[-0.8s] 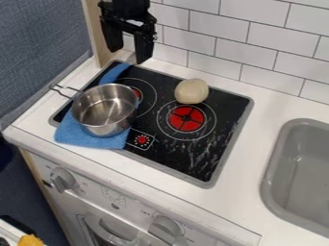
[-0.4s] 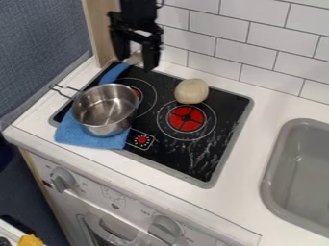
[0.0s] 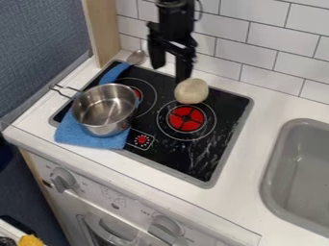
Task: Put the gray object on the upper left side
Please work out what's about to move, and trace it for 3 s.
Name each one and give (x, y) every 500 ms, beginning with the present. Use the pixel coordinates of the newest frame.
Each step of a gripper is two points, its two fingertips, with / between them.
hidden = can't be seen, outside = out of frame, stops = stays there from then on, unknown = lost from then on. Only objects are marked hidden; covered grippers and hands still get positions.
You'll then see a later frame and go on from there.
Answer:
beige-gray potato: (191, 91) (182, 82) (173, 74) (164, 68) (152, 72) (141, 76) (134, 79)
black robot gripper: (158, 68)/(180, 83) (157, 70)/(179, 83) (156, 71)/(177, 82) (152, 74)/(174, 83) (140, 78)/(162, 88) (128, 83)/(150, 93) (121, 86)/(143, 96)

